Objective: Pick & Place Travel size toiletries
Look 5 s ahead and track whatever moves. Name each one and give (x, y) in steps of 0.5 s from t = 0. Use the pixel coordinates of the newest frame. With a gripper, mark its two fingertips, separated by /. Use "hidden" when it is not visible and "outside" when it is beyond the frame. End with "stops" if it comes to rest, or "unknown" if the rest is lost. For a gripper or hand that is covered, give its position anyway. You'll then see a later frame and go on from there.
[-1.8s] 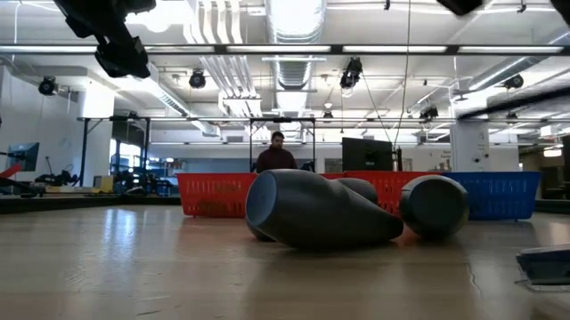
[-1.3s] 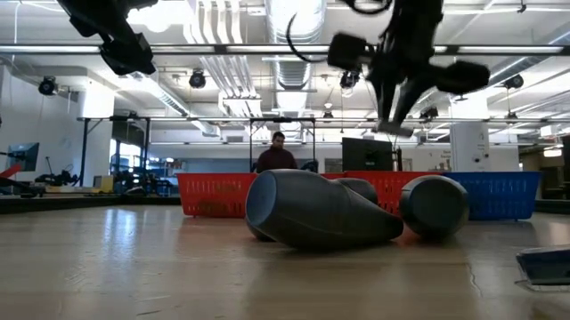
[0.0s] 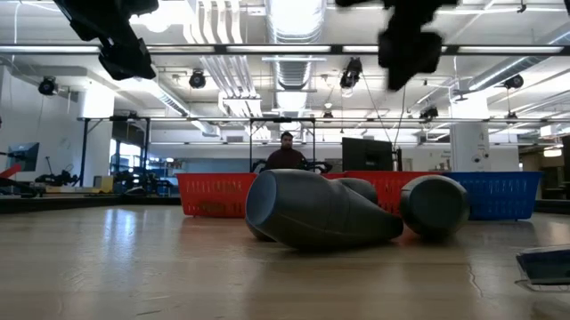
dark toiletry blister pack: (549, 268) (549, 268) (549, 268) (539, 208) (529, 148) (412, 110) (396, 163) hidden hidden hidden hidden
robot's left gripper: (151, 76)/(137, 45) (151, 76)/(137, 45) (150, 76)/(137, 45) (150, 77)/(136, 46) (150, 77)/(136, 46) (156, 71)/(143, 39) (158, 70)/(145, 38) (158, 70)/(145, 38) (152, 73)/(147, 36) (174, 90)/(185, 55) (178, 102)/(190, 70)
robot's right gripper: (393, 55)/(391, 92) outside/(457, 98) outside/(512, 248) outside (531, 163)/(519, 163) (391, 129)/(395, 130) (382, 174)/(389, 176) (361, 117)/(380, 132) (490, 96)/(432, 107) (526, 151)/(421, 151) (496, 205)/(396, 196)

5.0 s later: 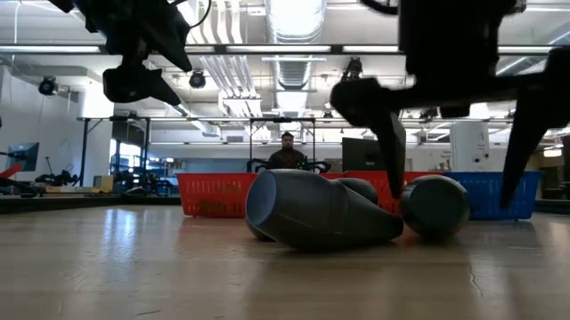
gray tapered bottle: (435, 207) (436, 207) (433, 202) (452, 142) (488, 164) (489, 200) stops
gray tapered bottle: (314, 210) (314, 210) (314, 210) (314, 210) (314, 210) (314, 210) (314, 210) (314, 210) (314, 210) (307, 211) (326, 167)
gray tapered bottle: (321, 211) (318, 211) (330, 211) stops
robot's left gripper: (178, 102)/(190, 70) (179, 100)/(188, 68) (179, 98)/(187, 66) (182, 94)/(188, 61) (197, 80)/(199, 47) (192, 78)/(193, 41) (164, 94)/(159, 56) (149, 93)/(143, 54) (138, 103)/(132, 69) (117, 109)/(105, 77) (120, 93)/(109, 60)
robot's right gripper: (496, 205)/(396, 196) (476, 216)/(394, 211) (462, 212)/(408, 210) (416, 104)/(429, 115) (455, 155)/(486, 161) (447, 159)/(492, 164) (420, 96)/(437, 119) (406, 123)/(381, 137) (351, 170)/(317, 173) (339, 196)/(300, 192) (354, 223)/(323, 217)

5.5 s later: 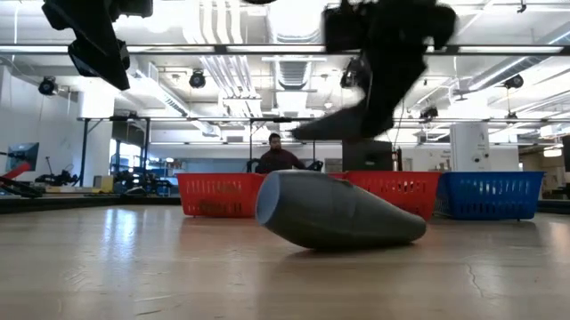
gray tapered bottle: (345, 124) (475, 130) (479, 154) (488, 180) (494, 181) stops
gray tapered bottle: (338, 212) (338, 212) (339, 212) (338, 212) (338, 212) (338, 212) (346, 195) (390, 113) (433, 113) (455, 162) (455, 180)
robot's left gripper: (125, 87)/(117, 55) (135, 87)/(128, 59) (137, 87)/(129, 59) (137, 87)/(129, 59) (137, 87)/(128, 59) (135, 87)/(126, 59) (129, 92)/(119, 66) (127, 93)/(117, 67) (139, 92)/(129, 71) (139, 92)/(130, 73) (140, 85)/(129, 63)
robot's right gripper: (368, 135)/(363, 139) (466, 137)/(497, 145) (468, 157)/(502, 163) (470, 167)/(520, 172) (432, 57)/(418, 103) (400, 128)/(334, 151) (375, 243)/(308, 234) (381, 180)/(351, 184) (429, 124)/(460, 132) (432, 157)/(467, 164) (393, 110)/(431, 127)

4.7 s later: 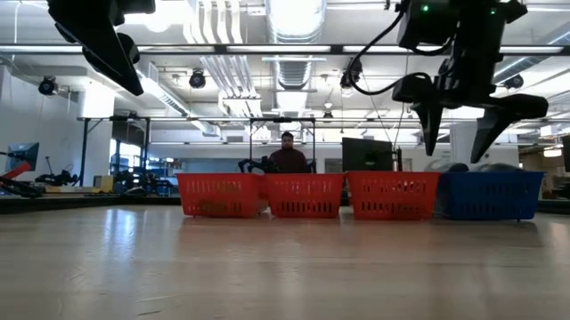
robot's left gripper: (139, 93)/(129, 73) (168, 75)/(155, 46) (228, 79)/(232, 63) (186, 40)/(186, 23) (121, 23)/(127, 12) (123, 59)/(128, 48) (125, 76)/(133, 67) (117, 74)/(126, 65) (85, 137)/(106, 136) (67, 138)/(91, 137) (70, 140)/(94, 140)
robot's right gripper: (428, 157)/(470, 164) (354, 64)/(383, 97) (301, 74)/(321, 94) (318, 50)/(330, 62) (315, 69)/(325, 75) (305, 79)/(313, 84) (309, 44)/(314, 52) (308, 50)/(311, 54) (310, 53)/(312, 56) (310, 53)/(313, 59) (310, 54)/(316, 63)

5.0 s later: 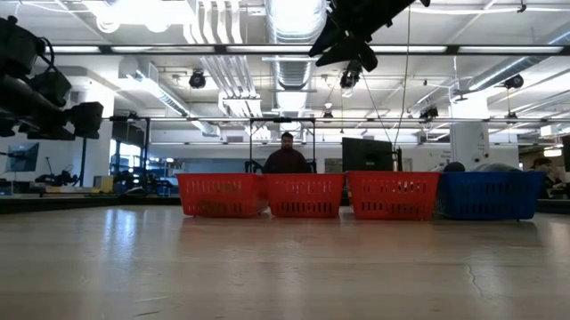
robot's left gripper: (70, 140)/(94, 140) (74, 142)/(97, 141) (109, 130)/(125, 126) (89, 130)/(110, 128) (71, 123)/(95, 123) (67, 116)/(92, 116) stops
robot's right gripper: (310, 54)/(316, 63) (309, 52)/(317, 64) (308, 50)/(318, 66) (308, 51)/(317, 64) (309, 53)/(316, 63) (310, 53)/(314, 59) (311, 55)/(313, 58) (316, 46)/(318, 50) (393, 6)/(396, 12) outside (486, 24)/(500, 24)

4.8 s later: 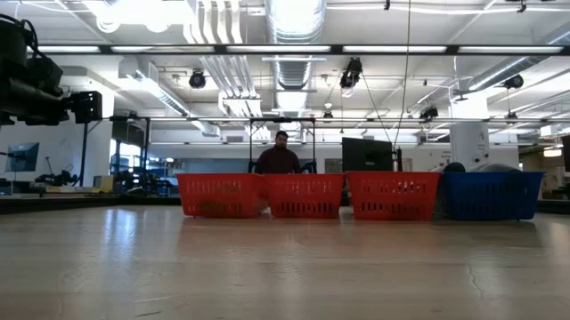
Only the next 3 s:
robot's right gripper: outside (482, 70)/(498, 71) (479, 108)/(497, 108) (477, 110)/(498, 114) stops

